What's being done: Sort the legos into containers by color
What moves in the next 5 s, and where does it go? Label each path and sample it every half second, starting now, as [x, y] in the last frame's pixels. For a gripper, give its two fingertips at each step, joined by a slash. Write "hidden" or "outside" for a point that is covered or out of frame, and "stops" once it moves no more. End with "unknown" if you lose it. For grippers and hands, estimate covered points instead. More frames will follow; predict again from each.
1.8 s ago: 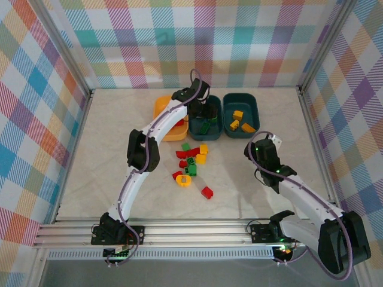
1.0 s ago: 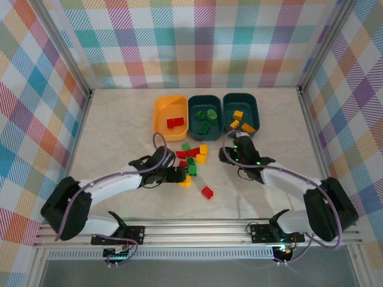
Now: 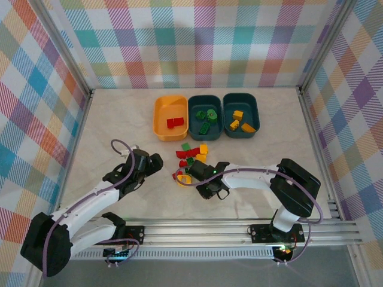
robot's left gripper: [138, 169]/[156, 159] [137, 176]/[155, 165] [139, 180]/[155, 170] [164, 174]/[181, 171] [179, 176]/[198, 178] [176, 178]/[196, 181] [173, 181]/[191, 183] [176, 177]/[189, 178] [191, 170]/[204, 174] [232, 122]/[244, 126] [235, 120]/[246, 123]
robot's right gripper: [205, 192]/[209, 188] [180, 139]/[185, 136] [171, 123]/[181, 119] [194, 133]/[206, 130] [222, 147]/[238, 146] [224, 147]/[240, 146] [224, 147]/[240, 146] [223, 148]/[239, 147] [241, 143]/[257, 148] [258, 148]/[270, 159] [256, 145]/[269, 155]

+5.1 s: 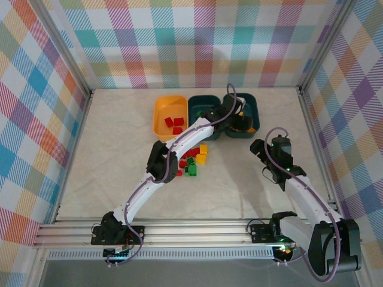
yellow square brick: [203, 149] hidden hidden hidden hidden hidden hidden hidden hidden [221, 155] hidden
robot's left gripper: [231, 118]/[247, 122] [219, 105]/[239, 106] [151, 158]/[169, 151] [144, 159]/[162, 151] [150, 165]/[168, 158] [160, 166]/[178, 161] [165, 166]/[183, 162] [165, 167]/[183, 163] [166, 166]/[184, 162] [188, 160]/[205, 162] [202, 156]/[220, 159]
robot's right gripper: [256, 144]/[269, 155] [235, 148]/[249, 152] [196, 149]/[210, 148] [202, 149]/[208, 148] [211, 134]/[217, 134] [221, 143]/[227, 143] [217, 157]/[225, 156] [219, 156]/[227, 156] [221, 153]/[226, 153] [240, 116]/[247, 117] [242, 118]/[256, 121]

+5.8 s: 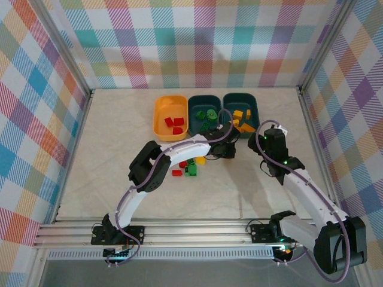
green square brick: [193, 170] [193, 170] [193, 170] [193, 170] [193, 170] hidden hidden hidden hidden [196, 111] [196, 111]
robot's left gripper: [227, 153]/[231, 153] [232, 146]/[237, 146] [242, 121]/[246, 122] [235, 114]/[249, 116] [194, 117]/[210, 114] [149, 160]/[163, 152] [147, 157]/[161, 148] [150, 160]/[165, 152] [167, 159]/[182, 158] [176, 162]/[189, 164] [182, 165]/[194, 167]
robot's right gripper: [255, 138]/[269, 144] [258, 136]/[272, 143] [265, 135]/[278, 143] [265, 136]/[278, 144] [220, 145]/[234, 146] [187, 173]/[199, 170] [192, 172]/[198, 171] [196, 145]/[202, 144] [205, 116]/[216, 116] [216, 125]/[229, 125] [223, 142]/[237, 142]

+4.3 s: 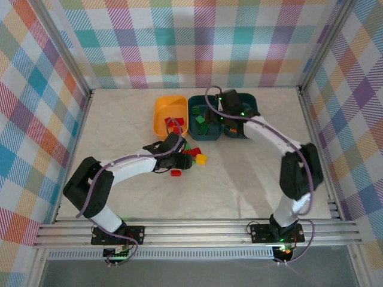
robot's left gripper: [175, 160]/[188, 161] [178, 164]/[191, 167] [193, 169]/[206, 174] [192, 169]/[204, 174] [198, 175]/[209, 181] [201, 177]/[208, 181] [203, 176]/[209, 180] [211, 122]/[218, 124] [205, 115]/[220, 118] [189, 142]/[202, 145] [189, 164]/[201, 166]
robot's right gripper: [209, 116]/[221, 116] [223, 139]/[236, 140] [223, 141]/[236, 142] [223, 143]/[237, 143] [223, 143]/[237, 143] [225, 143]/[239, 143] [237, 141]/[251, 144] [245, 141]/[258, 146] [243, 140]/[256, 145] [241, 140]/[253, 145] [238, 141]/[250, 146]

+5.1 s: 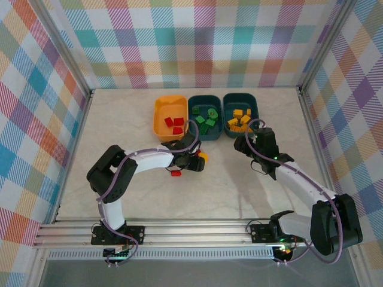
yellow square brick: [203, 158] [203, 158] [203, 158] hidden hidden hidden hidden hidden hidden [239, 123] [239, 123]
robot's left gripper: [189, 163]/[201, 166] [193, 163]/[199, 165] [201, 115]/[207, 115] [200, 111]/[215, 112] [161, 130]/[180, 126] [149, 162]/[168, 157] [150, 161]/[168, 156] [156, 158]/[174, 153] [169, 167]/[187, 167] [170, 173]/[184, 174] [171, 173]/[179, 173]
robot's right gripper: [238, 141]/[250, 146] [238, 141]/[250, 146] [238, 141]/[250, 145] [237, 141]/[249, 146] [203, 154]/[216, 151] [199, 163]/[211, 155] [203, 158]/[207, 155] [220, 130]/[226, 129] [237, 120]/[250, 121] [231, 138]/[246, 140] [234, 143]/[247, 145]

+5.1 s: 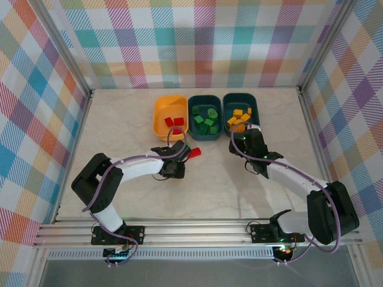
small red brick: hidden [178, 158] [178, 158] [178, 158] [178, 159] [178, 160] hidden [170, 123] [165, 122] stops
robot's left gripper: [172, 172]/[180, 173] [175, 119]/[183, 118] [177, 116]/[187, 114] [171, 131]/[186, 130] [172, 155]/[184, 156] [175, 156]/[181, 158] [175, 140]/[182, 140] [168, 118]/[186, 117] [169, 146]/[183, 147] [172, 150]/[183, 151] [172, 148]/[180, 149]

